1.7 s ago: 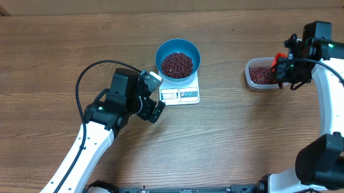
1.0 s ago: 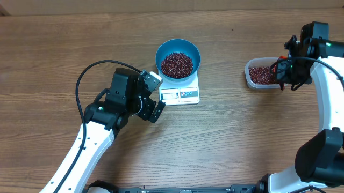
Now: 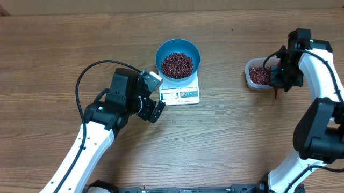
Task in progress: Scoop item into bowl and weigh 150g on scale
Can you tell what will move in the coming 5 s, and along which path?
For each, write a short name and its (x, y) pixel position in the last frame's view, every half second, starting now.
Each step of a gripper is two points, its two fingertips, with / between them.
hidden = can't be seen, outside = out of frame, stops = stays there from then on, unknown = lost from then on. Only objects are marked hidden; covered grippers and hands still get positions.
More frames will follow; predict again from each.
orange measuring scoop: (278, 76) (272, 77) (267, 77) (266, 76) (264, 77) (261, 78) (260, 79) stops
robot's right gripper: (275, 87)/(275, 87) (268, 87)/(268, 87) (265, 85)/(265, 85) (265, 84)/(265, 84) (264, 82)/(266, 83) (262, 79)/(268, 83) (259, 81)/(270, 87) (258, 80)/(264, 85) (259, 80)/(262, 82) (268, 70)/(278, 77) (266, 85)/(286, 106)

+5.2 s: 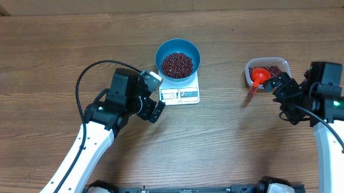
orange measuring scoop: (259, 79) (259, 79) (259, 78) (259, 78) (259, 78) (260, 78) (270, 73) (283, 57) (275, 68) (278, 70) (276, 71)
robot's right gripper: (265, 84)/(282, 107) (257, 89)/(271, 110) (250, 88)/(262, 105) (249, 86)/(256, 99) (245, 83)/(251, 94) (249, 89)/(249, 90) (257, 92)/(257, 92) (276, 75)/(276, 75) (271, 87)/(271, 87) (275, 87)/(275, 87) (273, 91)/(273, 91)

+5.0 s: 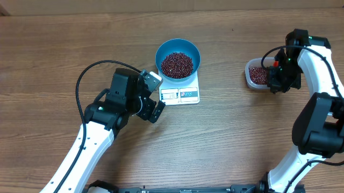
orange measuring scoop: (276, 71) (268, 72) (259, 74) (257, 77) (260, 80) (260, 80) (260, 80) (260, 79) (260, 79) (261, 79) (268, 80)
robot's right gripper: (273, 91)/(273, 91) (265, 93)/(265, 93) (258, 94)/(258, 94) (251, 94)/(258, 95) (249, 86)/(260, 90) (270, 82)/(281, 93) (255, 91)/(257, 107) (253, 87)/(255, 104) (253, 84)/(255, 95) (254, 89)/(254, 92) (254, 89)/(254, 90)

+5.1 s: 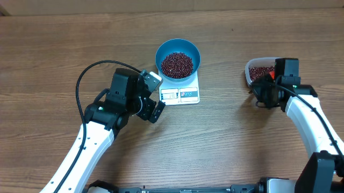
orange measuring scoop: (269, 80) (273, 76) (277, 72) (281, 68) (274, 72) (263, 75) (258, 72) (258, 72) (259, 72) (263, 69) (263, 65)
robot's right gripper: (254, 90)/(254, 90) (268, 77)/(268, 77) (269, 85)/(269, 85) (277, 79)/(277, 79) (270, 87)/(270, 87) (260, 85)/(260, 85) (255, 81)/(255, 81) (263, 81)/(263, 81) (263, 81)/(263, 81) (273, 82)/(273, 82) (270, 80)/(270, 80)

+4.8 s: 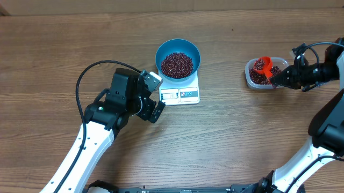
orange measuring scoop: (265, 68) (261, 60) (226, 54) (201, 56) (189, 56) (186, 54) (186, 54) (187, 52) (188, 52) (187, 54) (190, 51)
robot's right gripper: (272, 81)/(272, 81) (267, 75)/(267, 75) (235, 69)/(235, 69) (208, 67)/(208, 67) (200, 73)/(200, 73) (195, 69)/(195, 69) (197, 69)/(197, 69) (199, 66)/(199, 66) (198, 67)/(198, 67) (198, 68)/(198, 68) (201, 66)/(201, 66)

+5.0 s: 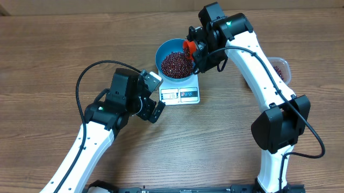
orange measuring scoop: (190, 51) (188, 52) (187, 52) (188, 52) (187, 53) (182, 56) (187, 54) (189, 54) (213, 42) (261, 41) (281, 64)
robot's right gripper: (201, 66)/(201, 66) (199, 67)/(199, 67) (199, 67)/(199, 67) (200, 67)/(200, 67) (202, 66)/(202, 66) (196, 69)/(196, 69) (200, 67)/(200, 67) (202, 67)/(202, 67) (221, 60)/(221, 60) (273, 58)/(273, 58) (282, 78)/(282, 78)

